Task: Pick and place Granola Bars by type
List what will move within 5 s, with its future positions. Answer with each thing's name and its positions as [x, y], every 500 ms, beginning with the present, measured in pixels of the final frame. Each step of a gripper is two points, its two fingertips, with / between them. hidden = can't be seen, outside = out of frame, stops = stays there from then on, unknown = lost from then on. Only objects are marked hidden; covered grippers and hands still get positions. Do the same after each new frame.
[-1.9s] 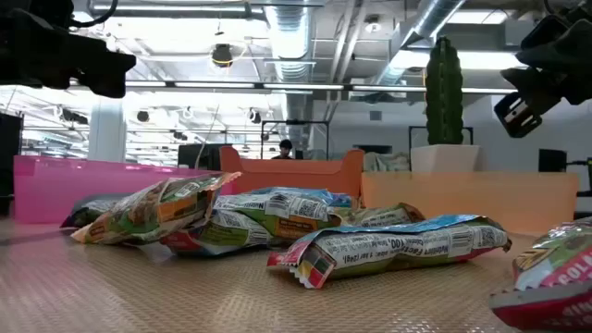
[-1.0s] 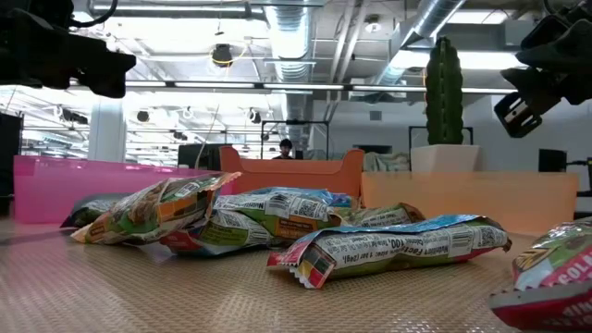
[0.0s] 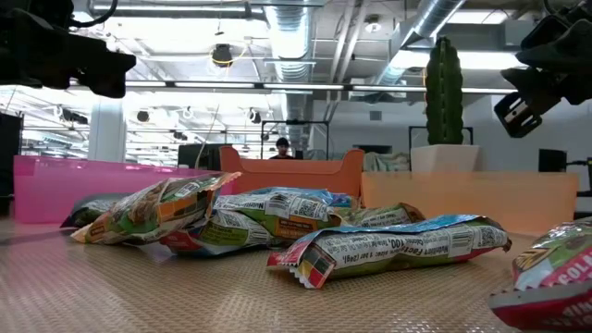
robot's left gripper: [133, 60]/[106, 49] [133, 60]/[106, 49] [135, 63]/[110, 47] [162, 83]/[152, 73] [204, 99]/[197, 91] [208, 164]/[202, 164] [214, 197]/[209, 202] [212, 200]/[209, 205] [220, 214]/[218, 220] [219, 216]/[218, 218] [233, 194]/[233, 195]

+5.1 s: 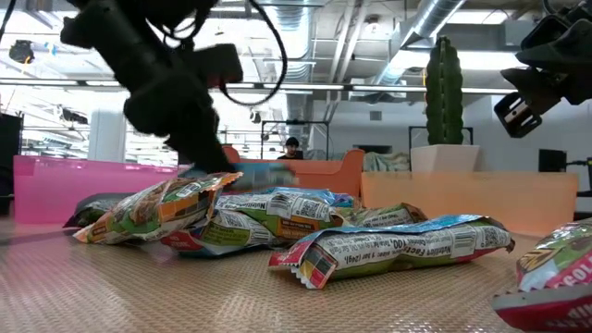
blue and white granola bar: [238, 176] [265, 45] [263, 63] [261, 80] [259, 128] [269, 161] [265, 167] hidden hidden hidden hidden
robot's left gripper: [238, 178]/[238, 179] [274, 45]/[274, 43] [273, 37]/[274, 36] [268, 78]/[270, 77] [262, 132]/[264, 132] [273, 164]/[274, 163] [270, 165]/[276, 162] [279, 153]/[287, 149] [279, 106]/[287, 104] [284, 79]/[283, 79] [212, 105]/[208, 97]

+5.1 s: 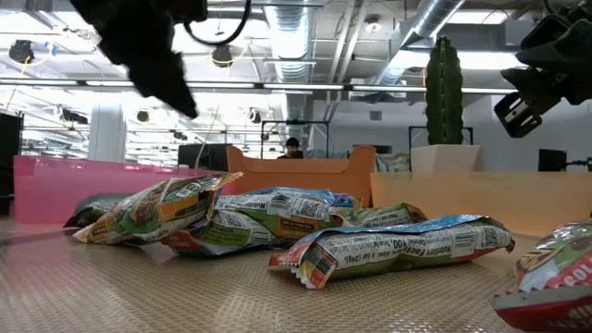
dark blue and green granola bar: [113, 212] [113, 212] [116, 212] [119, 213] [131, 203] [159, 179] [186, 154] [238, 107] [264, 79] [269, 94] [281, 125]
robot's left gripper: [198, 117]/[196, 109] [151, 188]/[151, 185] [146, 193]/[145, 194] [146, 199]/[145, 204] [146, 222]/[144, 229] [147, 224]/[146, 226] [172, 189]/[172, 189] [254, 101]/[255, 101] [269, 85]/[270, 85] [272, 85]/[273, 85] [288, 119]/[289, 119]

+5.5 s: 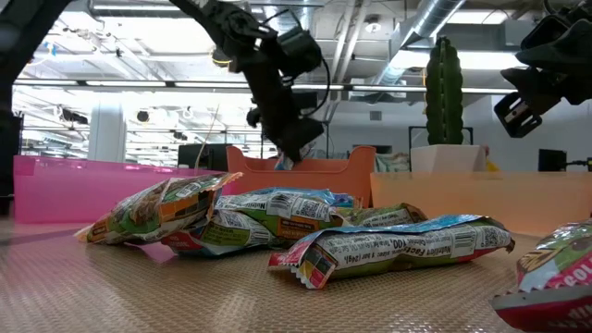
robot's left gripper: [295, 160]/[296, 161] [292, 168]/[293, 169] [288, 168]/[292, 171] [301, 151]/[306, 153] [313, 127]/[316, 128] [316, 105]/[315, 104] [285, 69]/[277, 64] [282, 110]/[271, 106] [274, 181]/[263, 186] [259, 207]/[246, 215] [259, 215]/[250, 223]

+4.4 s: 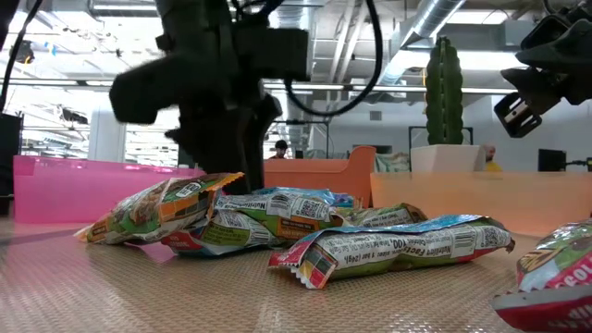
blue and green granola bar: [281, 204] [281, 207] [290, 198] [342, 127] [387, 51] [381, 64] [344, 105] [306, 137] [302, 162] [299, 174] hidden
robot's left gripper: [261, 201]/[249, 209] [260, 215]/[250, 224] [262, 216]/[261, 217] [333, 139]/[333, 139] [393, 31]/[394, 31] [381, 62]/[381, 61] [335, 112]/[335, 112] [302, 137]/[303, 137] [294, 171]/[295, 172] [292, 183]/[293, 183] [292, 182]/[297, 184]

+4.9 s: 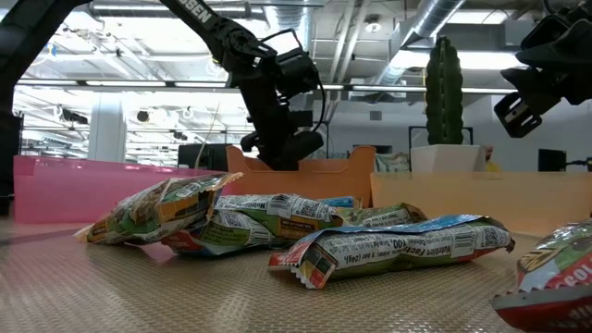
blue granola bar with orange ends: [308, 209] [308, 209] [308, 209] [308, 209] [308, 209] [308, 209] [308, 209] [308, 209] [310, 207] [314, 180] [318, 123]
robot's left gripper: [291, 183]/[296, 184] [312, 166]/[318, 167] [340, 112]/[344, 114] [335, 105]/[332, 107] [314, 148]/[312, 150] [286, 176]/[283, 183] [292, 213]/[290, 224] [298, 221]/[296, 232] [301, 224]/[301, 226] [309, 208]/[309, 210] [327, 133]/[328, 133]

